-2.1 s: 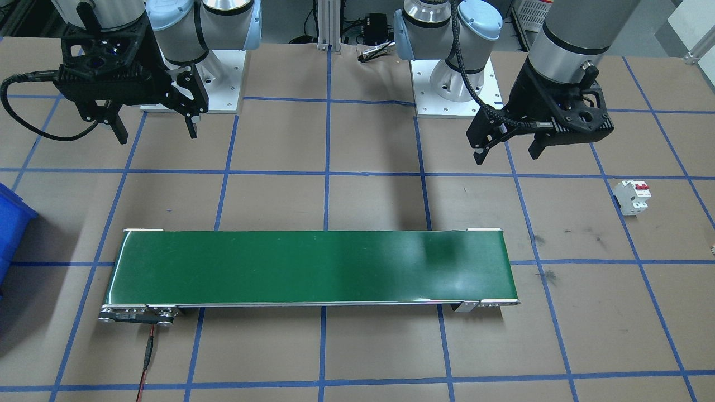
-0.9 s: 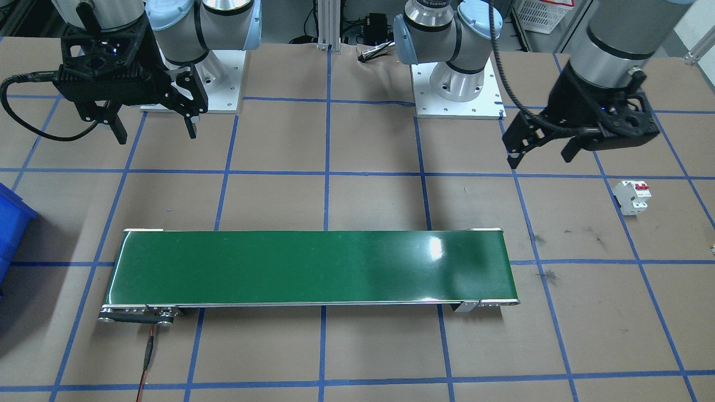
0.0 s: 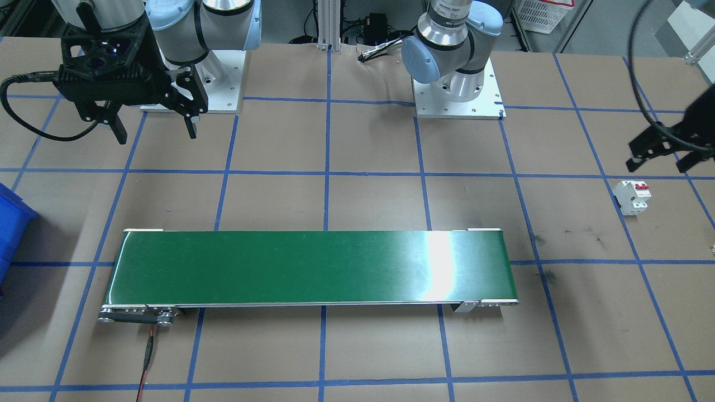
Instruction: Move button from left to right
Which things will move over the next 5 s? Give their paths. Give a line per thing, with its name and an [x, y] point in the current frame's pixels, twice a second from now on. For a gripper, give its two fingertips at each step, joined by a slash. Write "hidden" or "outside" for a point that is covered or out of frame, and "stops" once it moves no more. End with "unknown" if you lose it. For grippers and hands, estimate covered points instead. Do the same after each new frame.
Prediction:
green push button with white base: hidden hidden hidden hidden hidden hidden hidden hidden [667, 261] [596, 262] [525, 262]
robot's left gripper: [679, 168]/[631, 168] outside/[696, 193] outside outside outside outside outside outside [660, 266]/[656, 265] [538, 276]/[533, 275] [489, 269]/[484, 269]

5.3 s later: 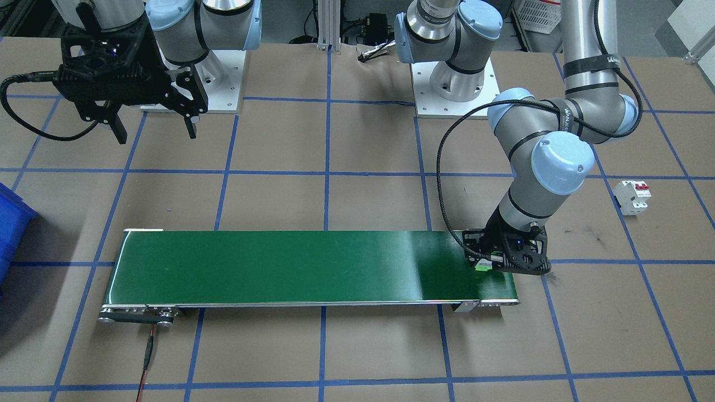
green push button with white base: [484, 262] [472, 257] [460, 251] [441, 249] [420, 248] [404, 248] [390, 248] [365, 248] [341, 248] [317, 248] [296, 248]
robot's left gripper: [489, 267]/[476, 265] [507, 253]/[466, 251] [508, 253]/[464, 254] [517, 214]/[466, 217] [506, 179]/[450, 185] stops
robot's right gripper: [193, 136]/[128, 142] [193, 136]/[128, 142] [193, 136]/[128, 142] [193, 136]/[128, 142] [194, 140]/[129, 146] [194, 165]/[133, 174] [192, 198]/[137, 206] [206, 222]/[155, 229] [212, 233]/[166, 230] [218, 236]/[176, 226] [225, 238]/[184, 229]

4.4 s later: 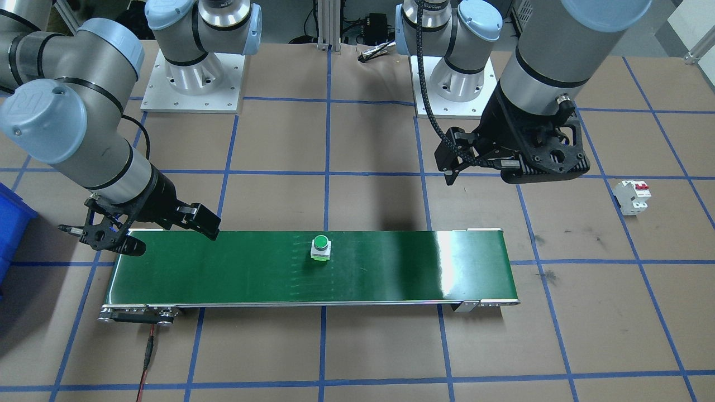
green push button with white base: [321, 248] [299, 248] [277, 248] [257, 249] [236, 249] [215, 250] [198, 251] [181, 252] hidden hidden hidden
robot's right gripper: [217, 236]/[174, 226] [225, 238]/[183, 228] [233, 241]/[193, 233] [241, 246]/[202, 239] [240, 247]/[201, 241] [235, 251]/[197, 246] [205, 253]/[205, 253] [184, 254]/[184, 254] [123, 252]/[123, 252] [2, 251]/[2, 251] outside

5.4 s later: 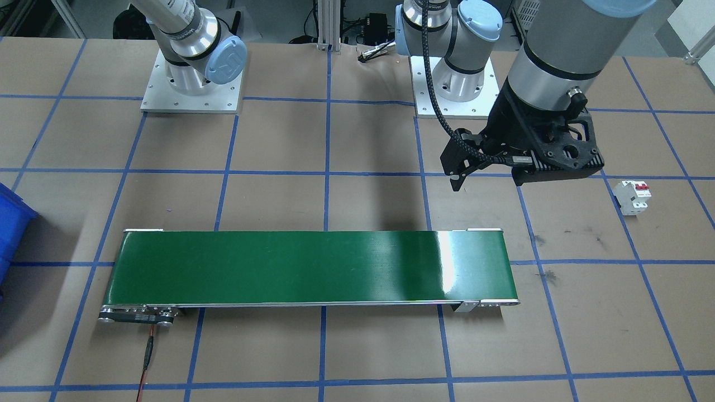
robot's right gripper: outside outside outside outside outside outside outside outside [102, 133]/[42, 129] [192, 123]/[131, 123] [201, 127]/[139, 130]

